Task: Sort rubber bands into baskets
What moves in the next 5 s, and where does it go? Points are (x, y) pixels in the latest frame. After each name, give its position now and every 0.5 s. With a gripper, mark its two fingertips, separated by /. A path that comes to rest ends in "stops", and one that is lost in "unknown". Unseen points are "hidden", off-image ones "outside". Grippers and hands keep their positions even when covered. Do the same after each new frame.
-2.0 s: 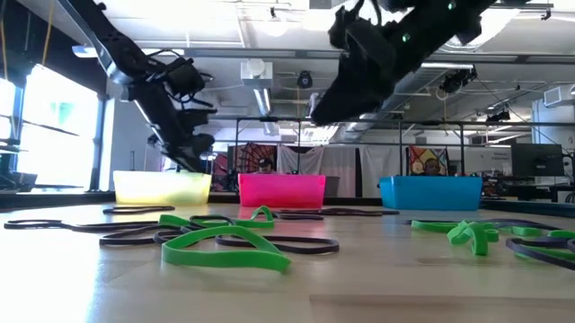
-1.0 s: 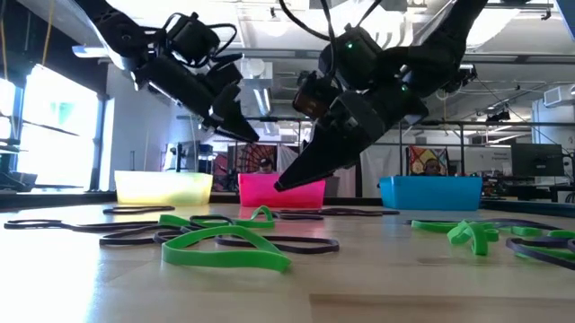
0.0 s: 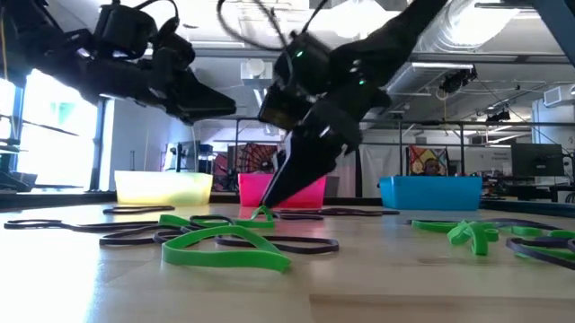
green rubber band: (252, 217) (255, 216) (243, 159) (236, 132) (232, 126) (226, 124) (208, 144) (189, 162) (181, 175) (177, 182) hidden
robot's left gripper: (236, 110)/(235, 105) (227, 125)/(225, 119) (222, 138)/(220, 129) (222, 137)/(220, 126) (226, 128)/(224, 115) (225, 128)/(225, 127) (218, 144)/(218, 144) (194, 148)/(194, 148) (174, 172)/(175, 172) (177, 175)/(185, 176) (201, 162)/(209, 163)
robot's right gripper: (266, 204)/(262, 209) (260, 214)/(260, 214) (240, 139)/(240, 139) (238, 116)/(238, 116) (235, 110)/(235, 110) (232, 107)/(232, 107) (229, 108)/(237, 112) (230, 109)/(238, 113) (233, 115)/(241, 119) (241, 126)/(250, 131) (316, 152)/(320, 156)

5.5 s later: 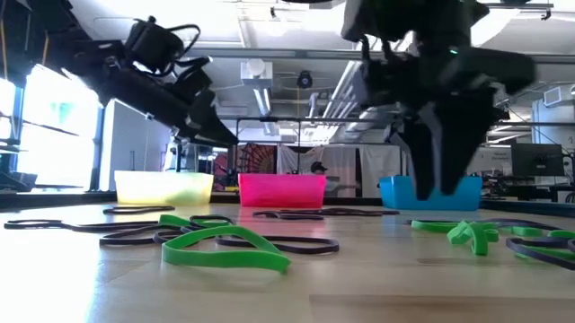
green rubber band: (447, 227) (447, 227) (424, 218) (330, 172) (285, 133) (271, 115) (265, 101) (257, 92) (244, 112) (223, 156) (195, 166)
robot's left gripper: (233, 145)/(238, 143) (235, 143)/(240, 140) (242, 135)/(245, 131) (245, 127)/(244, 121) (252, 109)/(250, 105) (251, 104)/(246, 107) (253, 87)/(250, 90) (257, 79)/(256, 80) (252, 103)/(252, 103) (225, 148)/(225, 148) (193, 152)/(193, 152)
robot's right gripper: (444, 195)/(425, 200) (478, 234)/(459, 232) (446, 229)/(445, 229) (304, 160)/(304, 160) (274, 127)/(274, 127) (260, 98)/(260, 98) (255, 82)/(255, 82) (252, 71)/(252, 71) (257, 88)/(259, 98) (260, 97)/(264, 110) (260, 98)/(265, 111)

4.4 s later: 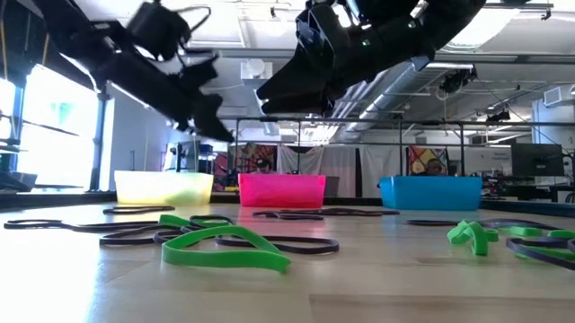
green rubber band: (229, 154) (199, 163) (182, 174) hidden (184, 179) (186, 167) hidden hidden hidden hidden hidden
robot's left gripper: (234, 140)/(234, 140) (197, 151)/(198, 151) (175, 168)/(175, 168) (175, 173)/(180, 174) (179, 171)/(189, 176) (187, 144)/(194, 144) (183, 140)/(189, 141) (196, 134)/(188, 125) (205, 161)/(189, 148) (225, 211)/(209, 202) (216, 232)/(210, 230)
robot's right gripper: (259, 95)/(263, 109) (260, 98)/(265, 111) (260, 100)/(265, 111) (261, 103)/(267, 114) (267, 113)/(273, 123) (273, 118)/(279, 127) (273, 118)/(279, 127) (277, 124)/(282, 132) (277, 125)/(283, 132) (278, 126)/(283, 132) (281, 130)/(285, 136)

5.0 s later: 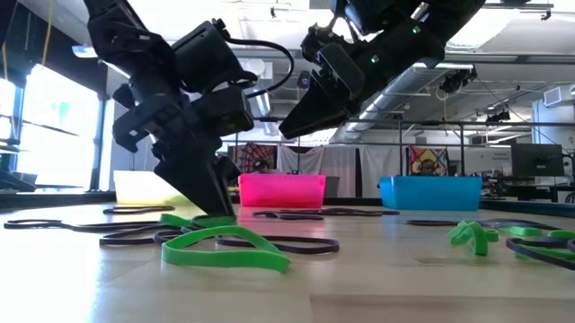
green rubber band: (198, 221) (202, 183) (189, 163) (177, 164) (170, 182) hidden hidden hidden hidden hidden hidden
robot's left gripper: (216, 232)/(210, 230) (208, 185)/(207, 185) (194, 141)/(194, 141) (172, 156)/(172, 156) (170, 171)/(173, 172) (200, 134)/(206, 133) (217, 88)/(220, 85) (221, 91)/(223, 88) stops
robot's right gripper: (281, 130)/(285, 136) (281, 130)/(285, 136) (281, 130)/(285, 135) (281, 132)/(287, 136) (292, 130)/(293, 130) (329, 142)/(329, 142) (452, 170)/(452, 170) (502, 207)/(503, 206) (496, 221)/(497, 219) (497, 220)/(496, 220) (509, 227)/(503, 225)

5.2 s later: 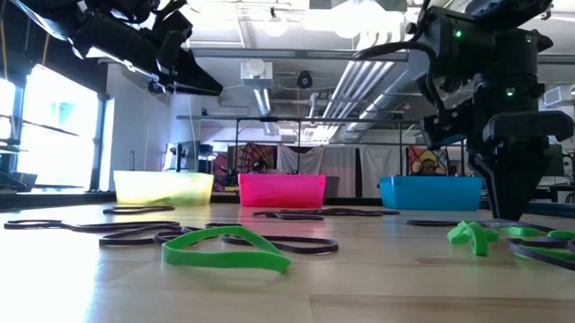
green rubber band: (510, 230) (472, 207) (393, 161) (334, 122) (312, 119) (296, 124) (281, 129) (222, 140) (186, 165) hidden hidden
purple rubber band: (482, 224) (462, 216) (458, 222) stops
robot's left gripper: (221, 93)/(223, 90) (224, 87)/(224, 82) (237, 91)/(237, 84) (269, 102)/(271, 91) (306, 108)/(312, 96) (318, 119)/(321, 113) (295, 118)/(295, 118) (219, 121)/(219, 121) (181, 159)/(181, 159) (177, 169)/(184, 170) (209, 140)/(216, 139)
robot's right gripper: (508, 233)/(504, 232) (470, 194)/(470, 194) (399, 138)/(399, 138) (343, 102)/(343, 102) (332, 89)/(332, 89) (331, 89)/(331, 89) (330, 93)/(336, 93) (333, 102)/(341, 101) (333, 101)/(341, 101) (332, 102)/(341, 103) (395, 128)/(384, 141)

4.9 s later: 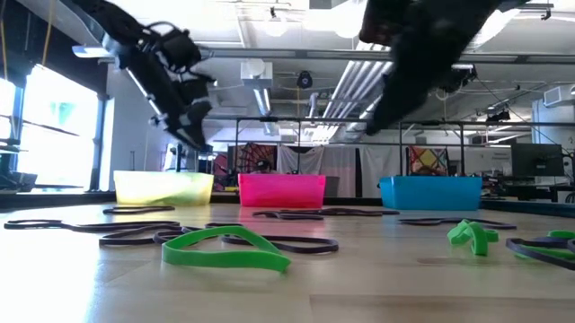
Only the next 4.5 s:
green rubber band: (473, 237) (473, 237) (464, 230) (378, 177) (312, 131) (291, 108) (261, 112) (224, 135) (188, 158) hidden
robot's left gripper: (199, 148)/(206, 148) (240, 118)/(245, 116) (245, 114)/(249, 111) (258, 94)/(258, 87) (284, 103)/(281, 91) (291, 108)/(292, 95) (284, 107)/(285, 106) (258, 108)/(258, 108) (191, 142)/(191, 142) (166, 174)/(166, 174)
robot's right gripper: (372, 122)/(368, 132) (457, 193)/(432, 202) (473, 241)/(460, 242) (369, 166)/(369, 166) (308, 109)/(308, 109) (295, 86)/(295, 86) (294, 84)/(294, 84) (291, 84)/(301, 89) (296, 93)/(306, 97) (296, 93)/(306, 98)

